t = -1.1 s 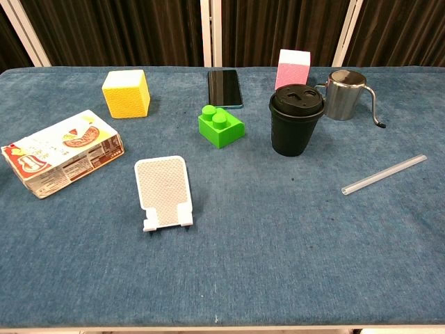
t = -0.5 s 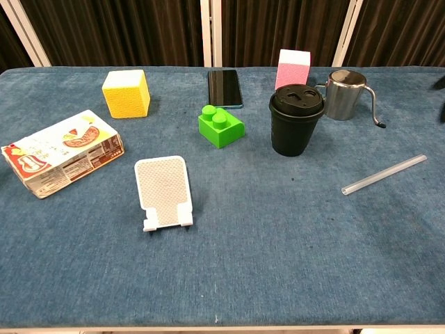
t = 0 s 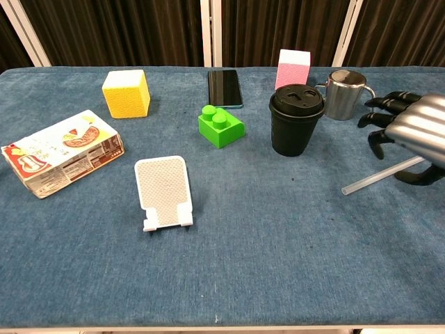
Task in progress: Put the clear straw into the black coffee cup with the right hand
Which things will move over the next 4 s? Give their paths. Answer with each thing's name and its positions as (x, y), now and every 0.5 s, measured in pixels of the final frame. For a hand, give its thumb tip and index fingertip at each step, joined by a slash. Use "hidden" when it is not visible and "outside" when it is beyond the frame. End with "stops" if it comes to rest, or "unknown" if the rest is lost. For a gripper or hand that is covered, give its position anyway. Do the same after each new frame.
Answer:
clear plastic straw: (385, 175) (385, 174) (384, 170) (379, 114) (355, 12) (309, 27) (306, 40) (315, 69) (313, 89)
black and silver robot hand: (396, 175)/(381, 157) (382, 181)/(370, 168) (378, 176)/(373, 169) (378, 120)/(376, 104) outside (308, 12)/(311, 3) (305, 27)/(306, 12) (320, 37)/(304, 27) outside

